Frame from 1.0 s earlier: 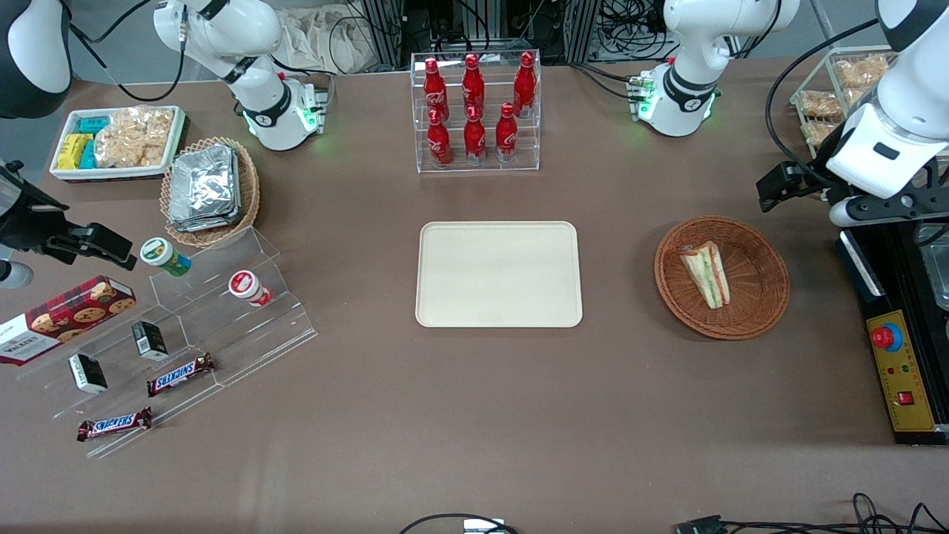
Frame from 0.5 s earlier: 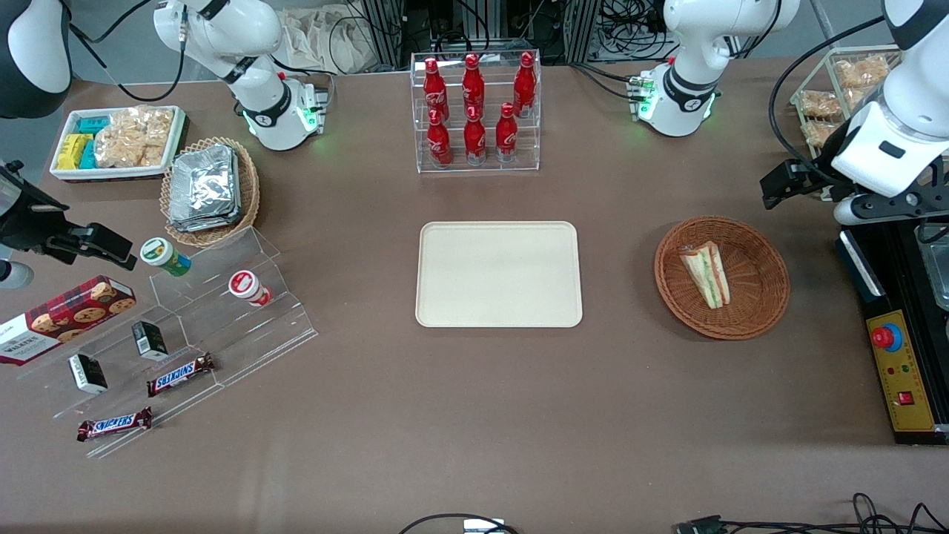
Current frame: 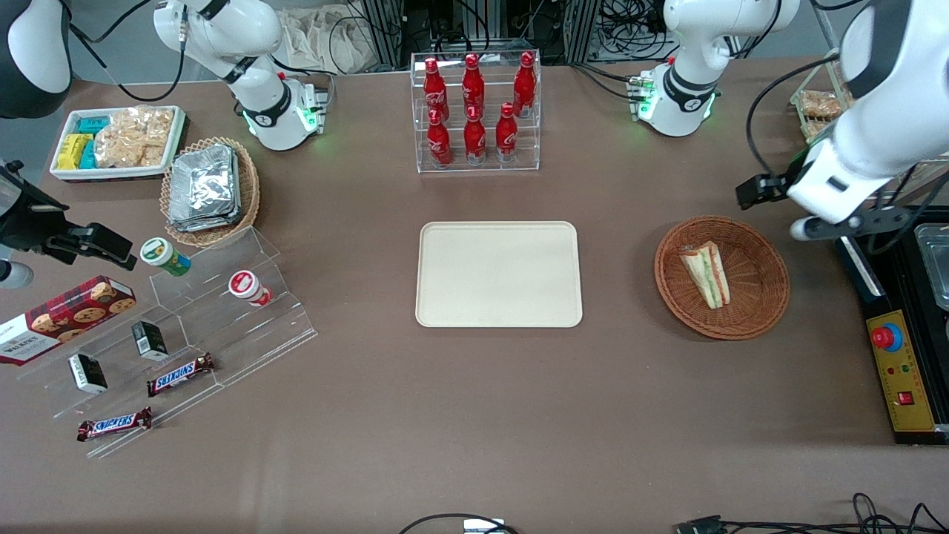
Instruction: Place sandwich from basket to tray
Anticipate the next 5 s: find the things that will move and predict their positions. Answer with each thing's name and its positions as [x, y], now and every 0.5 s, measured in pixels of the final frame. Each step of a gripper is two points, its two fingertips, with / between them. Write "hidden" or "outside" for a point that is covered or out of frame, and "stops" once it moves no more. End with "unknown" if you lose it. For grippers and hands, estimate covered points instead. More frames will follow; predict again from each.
wrapped triangular sandwich: [706, 274] [706, 274] [706, 274] [706, 274] [738, 258] [722, 240] [666, 226] [607, 236] [560, 260] [558, 272] [557, 277]
gripper: [742, 206]/[797, 199] [699, 237]/[743, 229] [694, 258]/[732, 249] [691, 265]/[721, 258] [718, 255]/[731, 251] [802, 197]/[813, 196] [715, 197]/[727, 197] [568, 193]/[579, 191] [547, 233]/[556, 233] [553, 251]/[561, 252] [556, 262]/[564, 262]

